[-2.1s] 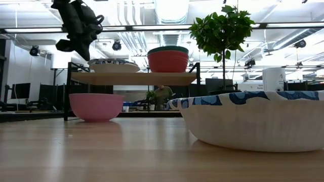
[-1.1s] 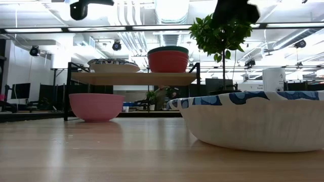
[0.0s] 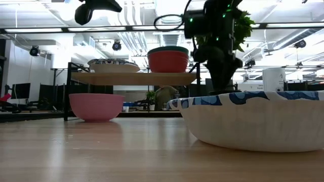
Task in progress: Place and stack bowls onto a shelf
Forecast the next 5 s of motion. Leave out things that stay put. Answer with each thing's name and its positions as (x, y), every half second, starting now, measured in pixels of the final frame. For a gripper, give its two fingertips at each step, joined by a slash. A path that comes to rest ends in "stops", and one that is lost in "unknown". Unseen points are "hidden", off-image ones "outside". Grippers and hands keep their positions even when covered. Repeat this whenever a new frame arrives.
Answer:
blue-gray plastic bowl: hidden hidden hidden (226, 62) (206, 53) (186, 44) (173, 40) (172, 42) (170, 44) (172, 49) (173, 53)
robot's left gripper: (121, 10)/(121, 10) (121, 10)/(121, 10) (121, 10)/(121, 10) (121, 11)/(121, 11) (121, 10)/(121, 10) (121, 11)/(121, 11) (122, 13)/(122, 13) (128, 15)/(128, 15) outside (158, 35)/(158, 35) (163, 30)/(163, 30)
robot's right gripper: (217, 87)/(222, 88) (219, 100)/(223, 99) (225, 91)/(225, 91) outside outside (178, 27)/(178, 27) (173, 29)/(173, 29) (169, 21)/(171, 22) outside outside outside

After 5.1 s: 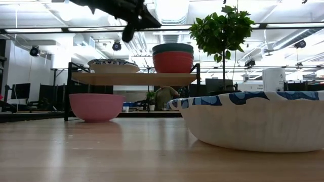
blue-patterned paper bowl: (263, 120) (263, 120) (263, 120) (263, 120) (263, 120) (240, 110) hidden hidden hidden (114, 20) (113, 36)
robot's left gripper: (161, 25)/(161, 25) (121, 25)/(121, 25) (118, 1)/(118, 1) outside outside outside outside outside outside (113, 17)/(113, 17) (103, 48)/(103, 48)
robot's right gripper: outside outside outside (223, 35)/(229, 43) (251, 94)/(257, 100) (236, 104)/(237, 106) (181, 24)/(181, 24) outside outside outside outside

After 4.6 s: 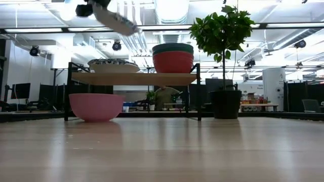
blue-patterned paper bowl: (114, 20) (113, 40) (112, 52) (113, 58) (115, 62) stops
pink plastic bowl: (97, 107) (97, 107) (97, 107) (97, 107) (97, 107) (97, 107) (97, 107) (97, 107) (103, 92) (120, 55) (136, 18)
robot's left gripper: (109, 25)/(109, 25) (105, 52)/(105, 52) (106, 54)/(108, 52) (102, 53)/(108, 49) (107, 29)/(111, 24) (112, 17)/(114, 9) (106, 54)/(107, 50) (102, 90)/(101, 91) (95, 100)/(95, 100) (105, 81)/(105, 81) outside

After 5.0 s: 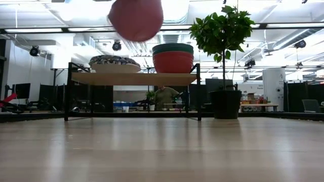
pink plastic bowl: (136, 18) (154, 27) (172, 35) (172, 40) (172, 42) (172, 43) (172, 45) (172, 52) stops
robot's left gripper: outside outside (173, 25)/(173, 25) (174, 27)/(175, 26) (171, 22)/(172, 20) (179, 26)/(180, 25) (180, 18)/(181, 17) (176, 40)/(176, 39) outside outside outside
robot's right gripper: outside outside outside outside outside outside outside outside outside (290, 7)/(294, 12) outside

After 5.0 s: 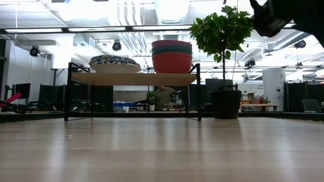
blue-patterned paper bowl: hidden hidden (306, 97) (224, 49) (143, 1) (132, 15) (122, 30) (114, 42) (115, 44) (116, 40) (117, 44)
robot's right gripper: outside outside outside outside outside outside (116, 12)/(116, 12) (118, 43)/(118, 43) (118, 44)/(118, 44) (118, 38)/(118, 37) (117, 37)/(119, 34)

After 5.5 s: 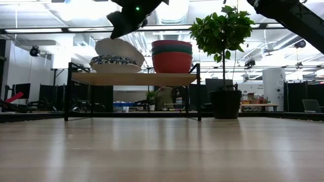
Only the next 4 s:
blue-patterned paper bowl: (119, 52) (117, 56) (115, 60) stops
robot's left gripper: outside outside outside outside outside outside (72, 9)/(72, 9) (77, 18)/(77, 18) (78, 31)/(78, 31)
robot's right gripper: (114, 35)/(117, 33) (106, 23)/(111, 26) outside outside outside outside outside outside outside

